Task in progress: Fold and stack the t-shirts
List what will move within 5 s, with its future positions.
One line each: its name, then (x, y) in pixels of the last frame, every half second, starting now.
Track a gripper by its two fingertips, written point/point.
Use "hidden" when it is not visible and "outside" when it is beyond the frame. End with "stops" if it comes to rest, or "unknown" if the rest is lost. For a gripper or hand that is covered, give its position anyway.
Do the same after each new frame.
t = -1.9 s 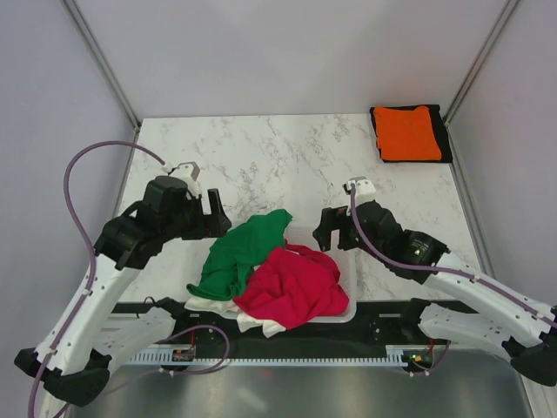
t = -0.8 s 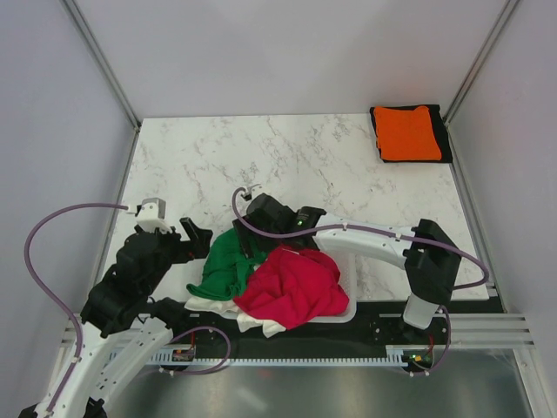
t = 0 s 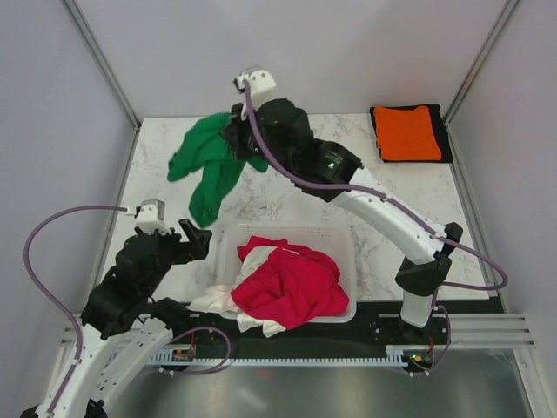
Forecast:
green t-shirt: (216, 160) (283, 158) stops
white laundry basket: (286, 273) (286, 273) (286, 273) (286, 273) (326, 271) (371, 223) (393, 211) (397, 217) (431, 220) (465, 223) (471, 224)
red t-shirt: (292, 284) (292, 284) (292, 284) (292, 284) (328, 282) (367, 230) (385, 218) (387, 224) (417, 225) (451, 227) (459, 227)
white t-shirt: (247, 296) (247, 296) (247, 296) (247, 296) (281, 295) (323, 223) (344, 196) (348, 199) (383, 195) (417, 193) (423, 193)
robot's right gripper: (225, 129)/(225, 129) (284, 182)/(313, 176) (316, 218)/(347, 213) (348, 252)/(353, 252) (386, 250)/(392, 252) (435, 223)/(439, 228) (439, 226)/(458, 253) (344, 196)/(371, 208) (311, 217)/(338, 223) (368, 221)/(396, 232) (317, 189)/(344, 193)

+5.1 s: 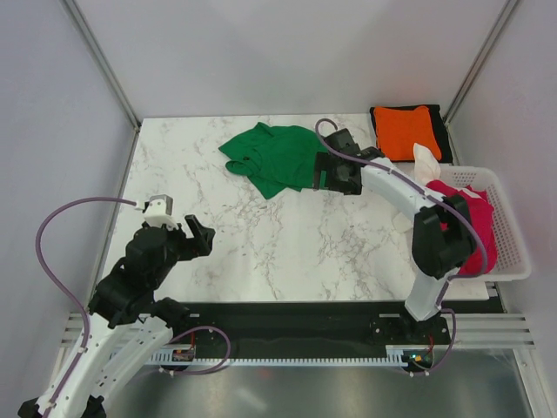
green t-shirt: (284, 158) (284, 158) (284, 158) (284, 149) (290, 157) (291, 158) (291, 158) (292, 159) (276, 161) (250, 169) (294, 199)
robot's left gripper: (186, 233)/(213, 229) (185, 232)/(212, 229) (185, 232)/(212, 229) (208, 232)/(234, 230) (244, 210)/(269, 208) (255, 208)/(275, 203) (258, 201)/(269, 197) (264, 196)/(264, 196) (240, 149)/(240, 149) (188, 128)/(188, 128) (233, 235)/(235, 234)
robot's right gripper: (317, 188)/(344, 192) (335, 184)/(358, 188) (333, 184)/(334, 184) (339, 108)/(339, 108) (343, 126)/(343, 126) (343, 141)/(343, 141) (345, 151)/(345, 151) (347, 158)/(347, 158) (361, 153)/(361, 153) (385, 143)/(385, 143) (373, 169)/(373, 169)

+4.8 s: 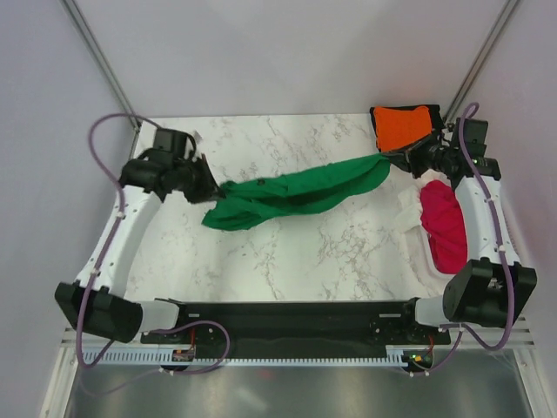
green t-shirt: (294, 192) (294, 208) (293, 220) (292, 220) (292, 220) (290, 204) (280, 192) (274, 173) (305, 203) (306, 219) (293, 241)
robot's left gripper: (224, 196)/(224, 196) (244, 228)/(247, 227) (241, 268)/(255, 265) (244, 273)/(252, 272) (252, 271)/(254, 271) (257, 234)/(257, 234) (196, 151)/(196, 151) (150, 139)/(150, 139) (85, 137)/(85, 137) (180, 126)/(180, 126) (173, 169)/(194, 163)
robot's right gripper: (384, 155)/(384, 155) (364, 177)/(364, 177) (362, 185)/(362, 185) (361, 192)/(361, 192) (361, 195)/(361, 195) (365, 186)/(365, 186) (386, 152)/(386, 152) (422, 100)/(422, 100) outside (416, 85)/(416, 85) (332, 150)/(359, 159)

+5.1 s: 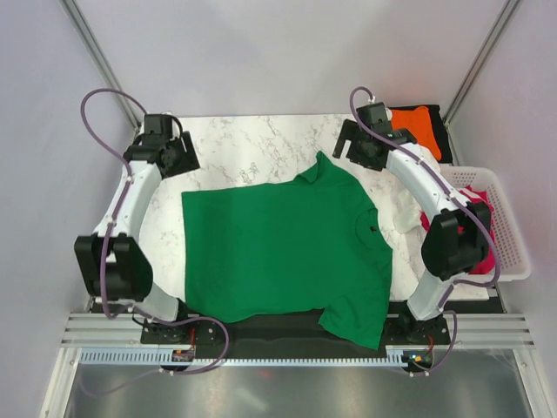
green t-shirt: (290, 248) (290, 248) (290, 248) (289, 241) (289, 242) (289, 242) (289, 241) (289, 240) (287, 235) (283, 220) (281, 203)
robot's left gripper: (176, 173)/(197, 167) (198, 230)/(212, 224) (204, 230)/(218, 225) (209, 229)/(223, 226) (211, 230)/(225, 227) (211, 230)/(225, 227) (211, 229)/(225, 226) (202, 229)/(217, 224) (195, 227)/(208, 222) (198, 186)/(211, 182) (190, 163)/(205, 157)
robot's right gripper: (336, 156)/(363, 165) (310, 167)/(332, 175) (287, 149)/(306, 158) (322, 118)/(338, 132) (284, 156)/(302, 166) (290, 159)/(310, 167) (252, 131)/(268, 141) (302, 139)/(324, 147) (309, 182)/(333, 183) (313, 162)/(336, 166) (318, 131)/(338, 139)

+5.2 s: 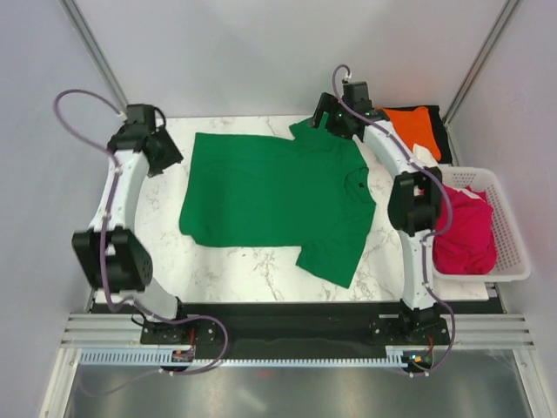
green t-shirt: (279, 194) (279, 194) (279, 194) (279, 194) (279, 194) (279, 194) (279, 195) (279, 194) (278, 185) (278, 174) (278, 172)
robot's left gripper: (163, 171)/(178, 162) (176, 237)/(181, 229) (186, 231)/(188, 227) (159, 202)/(168, 194) (179, 242)/(186, 234) (185, 241)/(191, 231) (189, 232)/(189, 232) (185, 225)/(185, 225) (183, 205)/(183, 205) (190, 187)/(190, 187) (191, 166)/(193, 164)
robot's right gripper: (310, 124)/(332, 131) (324, 192)/(349, 199) (334, 228)/(360, 234) (339, 237)/(366, 242) (345, 254)/(373, 260) (338, 268)/(354, 272) (344, 268)/(344, 268) (349, 263)/(349, 263) (343, 214)/(343, 214) (346, 166)/(346, 166) (342, 156)/(362, 164)

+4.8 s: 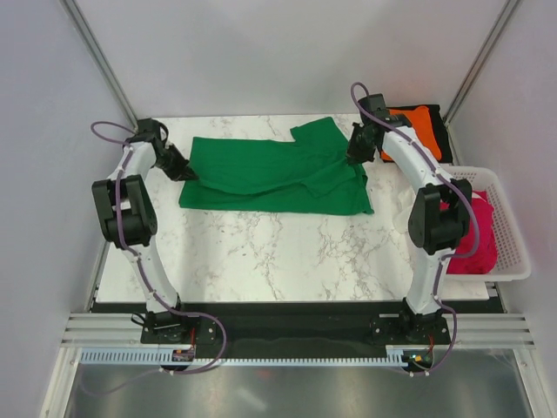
green t-shirt: (278, 172) (278, 172) (278, 172) (278, 172) (279, 170) (279, 207) stops
robot's left gripper: (196, 177)/(197, 177) (181, 186)/(189, 178) (186, 212)/(195, 204) (191, 204)/(191, 204) (177, 188)/(177, 188) (177, 255)/(189, 229) (177, 228)/(196, 209) (185, 239)/(206, 222) (188, 238)/(211, 223) (189, 241)/(214, 227) (172, 184)/(196, 170)
robot's right gripper: (349, 162)/(349, 162) (351, 168)/(375, 178) (348, 213)/(370, 223) (360, 205)/(367, 209) (373, 189)/(373, 189) (363, 233)/(386, 250) (342, 174)/(367, 185) (322, 148)/(345, 153) (321, 140)/(340, 145) (324, 145)/(326, 146) (323, 147)/(323, 147)

